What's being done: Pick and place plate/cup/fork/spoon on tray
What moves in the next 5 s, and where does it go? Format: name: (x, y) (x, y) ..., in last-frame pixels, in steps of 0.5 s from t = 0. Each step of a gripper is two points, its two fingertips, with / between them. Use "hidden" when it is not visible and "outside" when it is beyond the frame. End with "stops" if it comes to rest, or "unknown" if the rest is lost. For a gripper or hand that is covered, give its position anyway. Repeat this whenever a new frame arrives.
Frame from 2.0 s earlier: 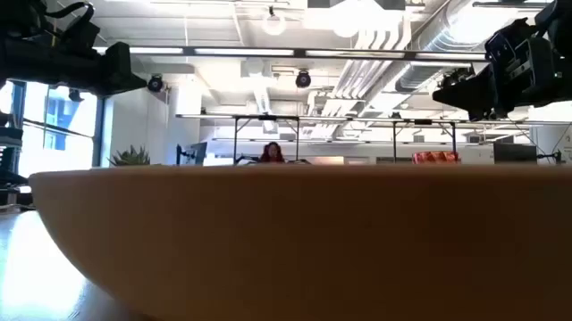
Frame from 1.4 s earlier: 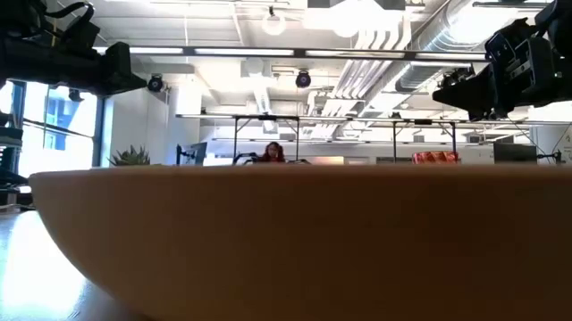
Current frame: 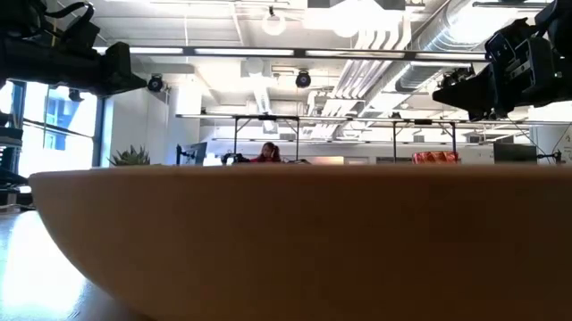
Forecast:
robot's left gripper: (147, 84)/(147, 84) (147, 84)/(147, 83) (147, 81)/(147, 81) (148, 77)/(148, 77) (153, 72)/(153, 72) (148, 59)/(148, 59) (144, 67)/(144, 67) (172, 81)/(172, 81) (181, 70)/(181, 70) (221, 79)/(222, 78) (288, 113)/(288, 103)
robot's right gripper: (434, 98)/(434, 98) (434, 98)/(434, 98) (434, 98)/(434, 98) (434, 98)/(434, 98) (431, 66)/(431, 66) (429, 100)/(429, 100) (412, 118)/(412, 118) (379, 112)/(379, 112) (363, 119)/(363, 119) (366, 125)/(366, 125) (368, 89)/(368, 89)

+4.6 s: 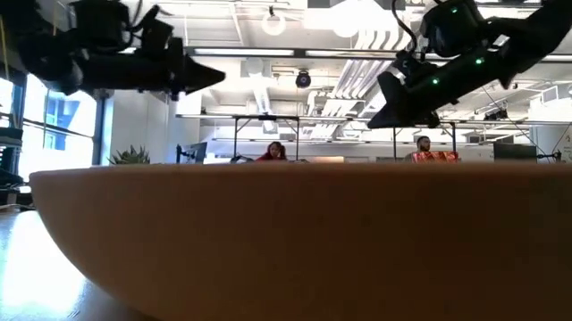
peach round plate: (344, 241) (344, 241) (344, 241) (344, 241) (308, 239) (230, 99) (302, 105) (319, 136) (313, 165) (307, 193) (307, 193)
robot's left gripper: (229, 78)/(230, 77) (289, 121)/(288, 111) (246, 140)/(246, 122) (229, 196)/(230, 186) (212, 226)/(211, 222) (239, 136)/(239, 135) (271, 92)/(271, 91) (262, 148)/(262, 147) (251, 203)/(255, 202) (254, 191)/(263, 188) (255, 135)/(266, 133)
robot's right gripper: (369, 128)/(369, 128) (366, 84)/(366, 84) (359, 70)/(359, 70) (362, 67)/(362, 67) (362, 66)/(362, 66) (359, 60)/(359, 60) outside outside outside outside (375, 27)/(375, 27)

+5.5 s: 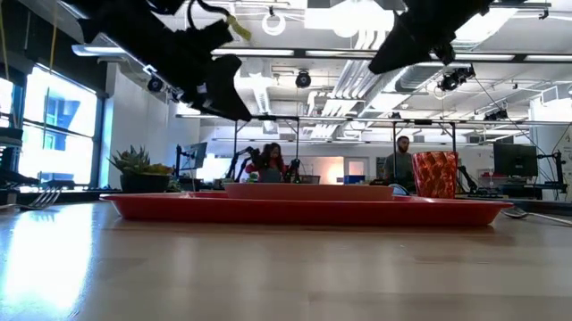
metal spoon with orange handle: (541, 216) (541, 216) (541, 216) (541, 216) (539, 210) (542, 210) (548, 213) (548, 213) (545, 210) (535, 202) (514, 189)
robot's left gripper: (239, 116)/(250, 117) (227, 102)/(238, 106) (221, 137)/(231, 135) (223, 135)/(232, 131) (223, 134)/(232, 130) (223, 134)/(232, 130) (222, 135)/(231, 131) stops
robot's right gripper: (370, 72)/(373, 74) (376, 106)/(384, 107) (452, 156)/(465, 152) (508, 206)/(524, 201) (498, 213)/(512, 210) (495, 222)/(498, 220) (524, 207)/(524, 207) (518, 196)/(523, 191) (511, 219)/(521, 206) (509, 217)/(512, 215) (490, 187)/(490, 187)

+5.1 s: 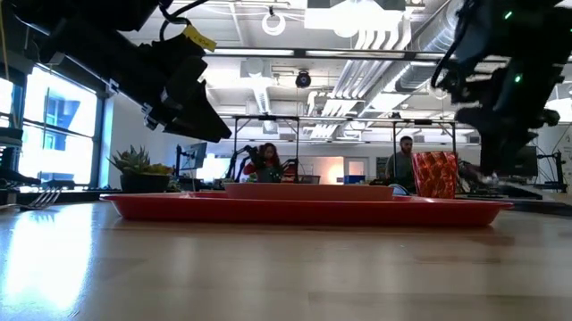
metal spoon with orange handle: (509, 186) (424, 117) (352, 94) (333, 87) (332, 86) (315, 97) (283, 111) (223, 123) (193, 173) (186, 187) (183, 197)
robot's left gripper: (221, 139)/(230, 135) (262, 128)/(270, 119) (312, 85)/(321, 69) (322, 94)/(328, 85) (333, 78)/(339, 67) (335, 80)/(335, 80) (291, 98)/(291, 98) (230, 125)/(230, 125) (204, 172)/(205, 171) (195, 201)/(196, 200) (206, 163)/(207, 162)
robot's right gripper: (484, 173)/(484, 173) (406, 93)/(406, 93) (348, 72)/(348, 72) (334, 61)/(334, 61) (332, 55)/(332, 55) (329, 52)/(329, 52) (340, 59)/(343, 62) (344, 65)/(348, 70) (343, 70)/(347, 74) stops

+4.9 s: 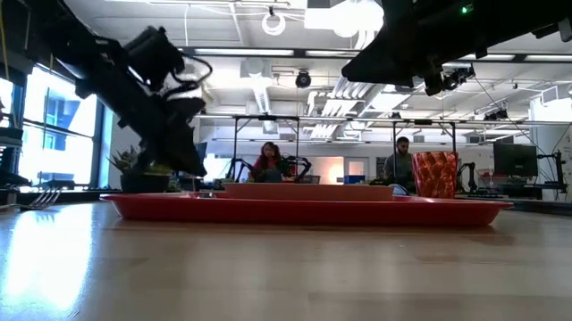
metal fork with orange handle: (25, 204) (25, 204) (25, 204) (25, 204) (25, 204) (25, 204) (25, 204) (24, 203) (28, 189) (81, 138) (162, 114)
robot's left gripper: (205, 175)/(206, 174) (140, 159)/(140, 158) (132, 141)/(126, 139) (83, 179)/(73, 182) (71, 184)/(66, 186) (64, 182)/(62, 183) (42, 190)/(42, 192) (46, 193)/(46, 193) (54, 178)/(54, 178) (138, 104)/(138, 104) (187, 67)/(187, 67)
robot's right gripper: (344, 73)/(348, 77) (346, 74)/(350, 79) (344, 85)/(348, 88) (348, 102)/(352, 105) (347, 107)/(350, 110) (347, 110)/(350, 113) (347, 110)/(350, 113) (347, 110)/(350, 113) (346, 107)/(350, 110) (316, 80)/(319, 86) (229, 63)/(241, 80)

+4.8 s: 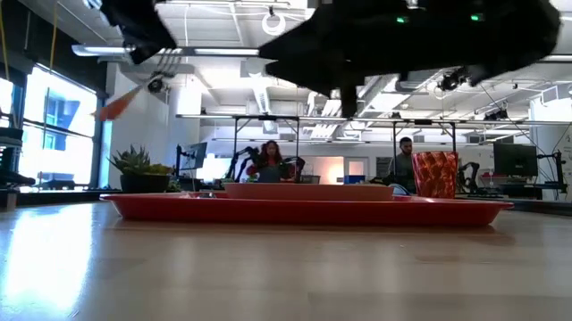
metal fork with orange handle: (138, 87) (189, 144) (212, 175) (211, 194) stops
robot's left gripper: (176, 49)/(176, 49) (203, 96)/(203, 96) (223, 146)/(223, 146) (226, 187)/(226, 187) (230, 177)/(233, 176) (261, 95)/(263, 91) (258, 62)/(257, 55) (262, 80)/(263, 74) (333, 106)/(340, 102) (382, 95)/(391, 90) (399, 116)/(408, 111)
robot's right gripper: (262, 54)/(267, 69) (224, 55)/(239, 71) (249, 104)/(264, 111) (256, 105)/(271, 111) (320, 58)/(334, 60) (394, 95)/(409, 97) (369, 119)/(384, 119) (427, 117)/(444, 114) (445, 179)/(463, 172) (518, 172)/(541, 163) (542, 180)/(567, 170)

